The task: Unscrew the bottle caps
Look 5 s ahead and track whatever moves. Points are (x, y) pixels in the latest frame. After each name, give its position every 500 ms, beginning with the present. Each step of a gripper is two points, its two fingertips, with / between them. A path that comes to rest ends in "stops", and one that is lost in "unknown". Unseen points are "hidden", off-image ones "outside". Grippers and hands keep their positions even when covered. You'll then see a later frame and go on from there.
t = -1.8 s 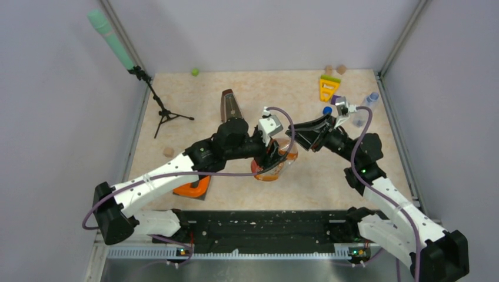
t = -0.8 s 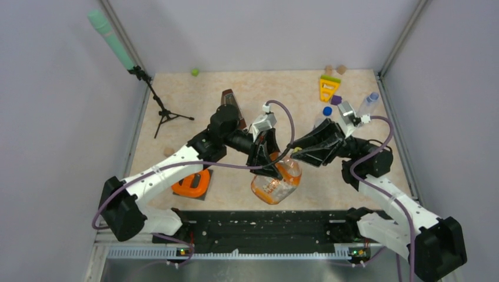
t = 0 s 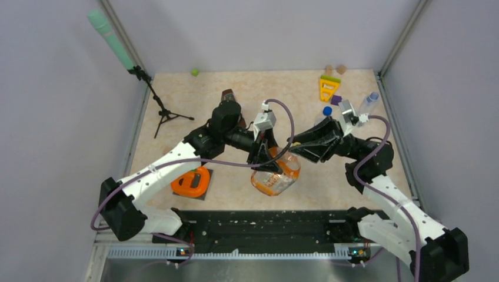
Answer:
orange-label plastic bottle: (277, 172) (274, 171) (271, 170) (270, 167) (268, 163) (267, 161) (267, 161) (267, 161) (269, 162) (271, 164) (273, 166)
yellow bottle cap: (295, 145) (291, 144) (287, 143) (286, 140) (286, 137) (285, 135) (285, 135) (284, 134) (284, 134) (287, 135) (289, 135)
robot's left gripper: (285, 161)/(283, 171) (279, 154)/(282, 163) (276, 160)/(281, 168) (274, 157)/(281, 165) (271, 151)/(279, 158) (270, 151)/(279, 159) (270, 151)/(279, 159) (270, 151)/(279, 159) (274, 151)/(280, 159) (282, 159)/(282, 165) (280, 156)/(281, 164)
robot's right gripper: (289, 146)/(288, 139) (284, 133)/(285, 130) (283, 140)/(285, 138) (284, 139)/(288, 137) (285, 134)/(290, 133) (282, 132)/(287, 132) (280, 132)/(285, 132) (280, 132)/(283, 132) (281, 130)/(283, 129) (285, 135)/(284, 132) (284, 136)/(285, 131)

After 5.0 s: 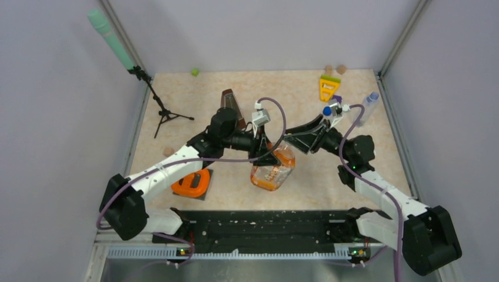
orange-label plastic bottle: (274, 166) (271, 160) (268, 154) (268, 152) (268, 152) (270, 159) (272, 166) (271, 167) (271, 165) (270, 161) (264, 154)
yellow bottle cap: (289, 136) (288, 132) (287, 129) (285, 126) (285, 126) (287, 129) (289, 136) (291, 140) (293, 140) (293, 136) (284, 126)
robot's left gripper: (280, 156)/(281, 163) (278, 147)/(285, 156) (270, 139)/(279, 148) (271, 140)/(280, 149) (271, 140)/(280, 149) (274, 145)/(278, 153) (280, 157)/(277, 164) (279, 152)/(278, 161) (275, 151)/(277, 159) (275, 148)/(282, 157) (267, 141)/(277, 150)
robot's right gripper: (284, 136)/(285, 131) (281, 131)/(284, 127) (284, 126)/(287, 122) (281, 124)/(284, 121) (282, 122)/(284, 121) (281, 128)/(282, 125) (286, 141)/(284, 136) (289, 137)/(288, 133) (292, 131)/(293, 123) (285, 119)/(293, 115) (279, 122)/(284, 122)

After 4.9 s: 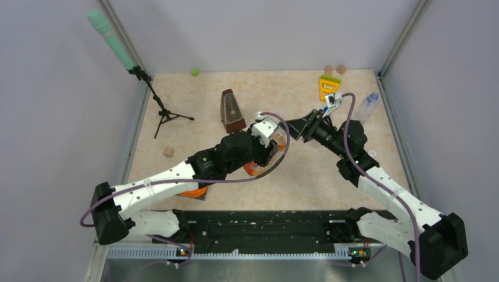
orange-label plastic bottle: (264, 154) (264, 153) (264, 157) (265, 163) (266, 168) (267, 163) (267, 158) (260, 151) stops
yellow bottle cap: (284, 126) (284, 125) (284, 129) (285, 136) (287, 143) (288, 138) (288, 133) (281, 127) (282, 126) (282, 123) (284, 128)
robot's left gripper: (268, 141)/(277, 150) (266, 139)/(276, 147) (266, 139)/(275, 148) (274, 153)/(273, 163) (276, 158)/(273, 168) (276, 151)/(277, 161) (273, 145)/(280, 155) (265, 138)/(274, 147) stops
robot's right gripper: (279, 122)/(285, 121) (279, 123)/(283, 122) (279, 123)/(281, 122) (285, 141)/(283, 136) (287, 146)/(285, 141) (290, 133)/(290, 121) (280, 128)/(286, 121) (277, 127)/(283, 122) (278, 125)/(284, 122) (278, 125)/(282, 120) (278, 125)/(279, 123)

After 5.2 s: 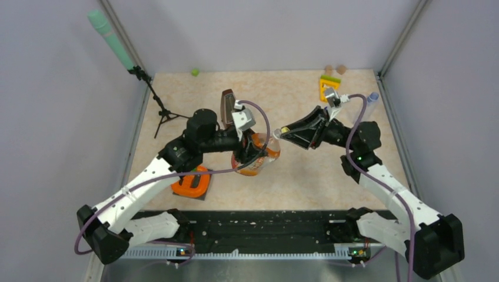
orange-label plastic bottle: (257, 153) (256, 154) (258, 151) (262, 150) (253, 138) (253, 136) (253, 138) (249, 139) (246, 142) stops
yellow bottle cap: (285, 130) (302, 122) (352, 123) hidden hidden hidden hidden (349, 156) stops
robot's left gripper: (263, 142)/(267, 153) (263, 142)/(265, 152) (264, 139)/(268, 150) (263, 139)/(270, 147) (249, 127)/(259, 133) (251, 125)/(260, 129) (250, 128)/(260, 132) (245, 129)/(256, 132) (237, 134)/(253, 138) (229, 134)/(249, 139) (224, 126)/(246, 132)
robot's right gripper: (281, 134)/(281, 129) (296, 123)/(299, 118) (357, 128)/(363, 130) (361, 154)/(366, 158) (352, 154)/(357, 158) (349, 155)/(354, 158) (348, 153)/(357, 159) (347, 146)/(358, 153) (347, 135)/(359, 143) (334, 115)/(348, 118) (322, 114)/(337, 115)

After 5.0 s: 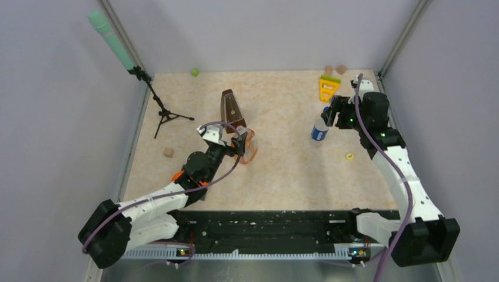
blue-label bottle with blue cap: (321, 125) (320, 125) (314, 127) (298, 133) (288, 136) (284, 138) (286, 136) (283, 134) (282, 135) (281, 137) (284, 142)
robot's left gripper: (225, 125)/(246, 132) (235, 121)/(255, 133) (250, 125)/(267, 140) (277, 123)/(287, 141) (286, 132)/(289, 150) (288, 139)/(289, 146) (286, 136)/(292, 143) (282, 134)/(289, 141) (282, 135)/(289, 142) (281, 140)/(285, 147) (291, 151)/(286, 156)
robot's right gripper: (322, 114)/(337, 114) (320, 112)/(330, 112) (320, 111)/(326, 111) (310, 116)/(314, 113) (301, 120)/(303, 117) (300, 118)/(303, 115) (300, 108)/(307, 108) (301, 105)/(306, 106) (300, 104)/(302, 105) (295, 109)/(297, 108) (300, 117)/(300, 112)

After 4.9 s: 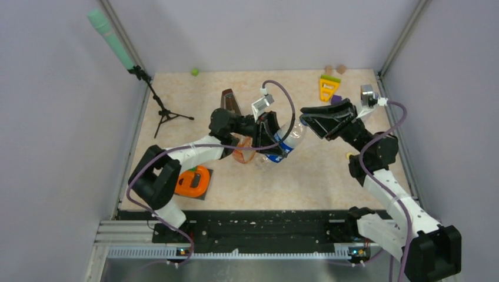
blue-label bottle with blue cap: (285, 143) (283, 136) (279, 140) (273, 143) (272, 143) (276, 147) (279, 151) (276, 145) (278, 144) stops
robot's left gripper: (292, 149)/(288, 154) (290, 139)/(290, 147) (278, 143)/(284, 151) (267, 141)/(272, 150) (265, 140)/(271, 148) (274, 146)/(279, 155) (287, 159)/(288, 168) (280, 144)/(285, 151) (281, 146)/(287, 152) (280, 142)/(286, 148) (279, 142)/(285, 148)
robot's right gripper: (300, 115)/(300, 110) (298, 119)/(301, 109) (292, 115)/(298, 113) (289, 123)/(293, 124) (290, 123)/(292, 123) (291, 120)/(292, 119) (291, 129)/(291, 123) (296, 118)/(299, 111) (286, 116)/(292, 113) stops

